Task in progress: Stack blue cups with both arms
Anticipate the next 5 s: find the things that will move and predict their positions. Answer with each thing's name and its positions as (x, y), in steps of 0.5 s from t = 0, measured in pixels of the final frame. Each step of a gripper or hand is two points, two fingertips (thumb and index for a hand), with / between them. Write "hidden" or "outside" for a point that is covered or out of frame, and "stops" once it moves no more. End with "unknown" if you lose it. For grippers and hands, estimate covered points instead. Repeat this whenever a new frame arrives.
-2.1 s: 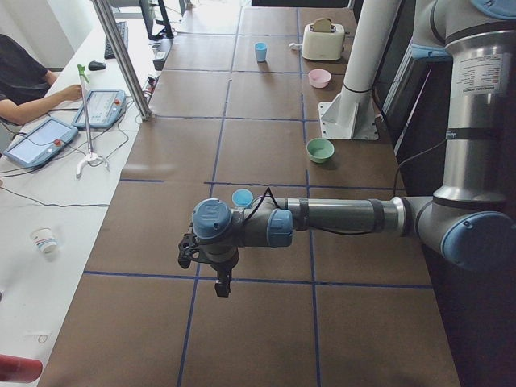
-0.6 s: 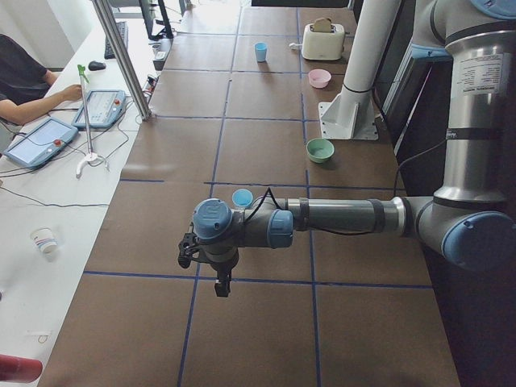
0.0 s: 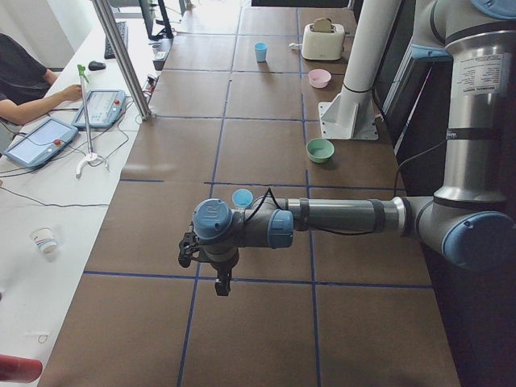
light blue cup: (243, 202) hidden hidden hidden (243, 202) (243, 202) (243, 202) (243, 195) (244, 174) (246, 146) (248, 117)
person's hand: (81, 87)/(85, 90) (81, 87)/(85, 90) (81, 87)/(85, 90) (81, 87)/(85, 90) (77, 85)/(82, 88) (66, 79)/(71, 83) (56, 74)/(61, 78) (44, 88)/(48, 92) (37, 102)/(40, 106) outside outside
robot's left gripper: (228, 289)/(233, 260) (223, 269)/(228, 241) (229, 227)/(232, 202) (236, 217)/(236, 196) (239, 223)/(240, 202) (243, 222)/(244, 202) (244, 218)/(245, 202) (245, 206)/(245, 206) (240, 175)/(240, 174) (246, 132)/(246, 131) (251, 115)/(251, 115)

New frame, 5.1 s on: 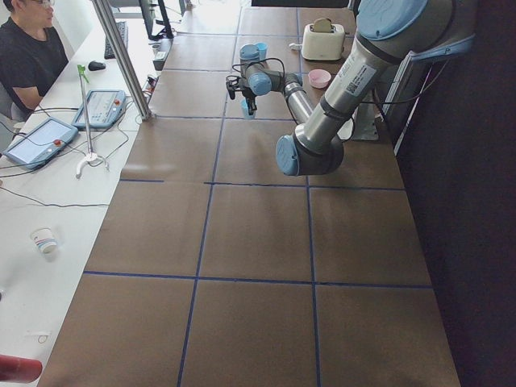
robot's left gripper: (252, 115)/(251, 114) (254, 113)/(254, 113) (254, 116)/(253, 111) (254, 113)/(251, 100) (253, 111)/(249, 97) (248, 123)/(248, 107) (239, 138)/(241, 121) stops
robot's right gripper: (256, 0)/outside (256, 0)/outside (256, 0)/outside outside (255, 0)/outside (251, 13)/(251, 9) (251, 29)/(253, 24) (259, 41)/(260, 35) (262, 47)/(263, 40) (262, 48)/(263, 43) (260, 48)/(260, 48)

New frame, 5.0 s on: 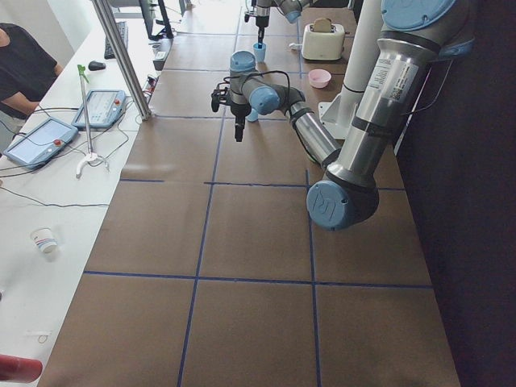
light blue cup: (260, 52) (253, 46) (251, 57) (248, 69) hidden hidden hidden hidden (252, 107) stops
robot's left gripper: (239, 141)/(241, 124) (240, 143)/(242, 126) (238, 152)/(240, 135) (232, 164)/(236, 147) (230, 169)/(235, 152) (230, 170)/(235, 153) (230, 170)/(235, 153) (229, 170)/(234, 153) (221, 186)/(228, 167) (204, 240)/(215, 216) (207, 272)/(219, 245)
robot's right gripper: (260, 48)/(260, 48) (254, 42)/(254, 42) (245, 43)/(245, 43) (250, 65)/(250, 65) (251, 83)/(251, 83) (253, 89)/(253, 89) (253, 91)/(254, 88) (251, 91)/(255, 81) (245, 68)/(247, 58) (241, 36)/(240, 27) (251, 13)/(248, 6)

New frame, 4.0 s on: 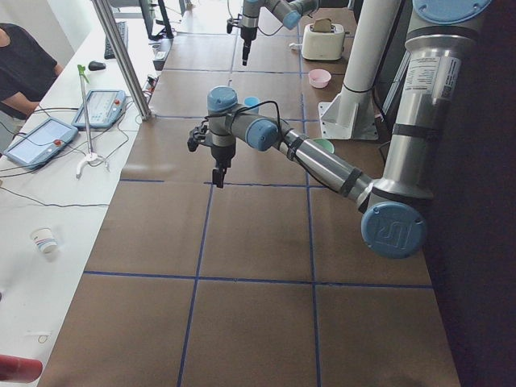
robot's left gripper: (220, 189)/(228, 170) (203, 244)/(215, 220) (207, 272)/(219, 246) (213, 277)/(224, 250) (222, 286)/(232, 258) (224, 291)/(232, 262) (223, 292)/(231, 262) (221, 291)/(230, 262) stops
robot's right gripper: (245, 65)/(246, 56) (241, 34)/(240, 25) (251, 12)/(249, 5) outside (258, 1)/outside (259, 1)/outside outside stops

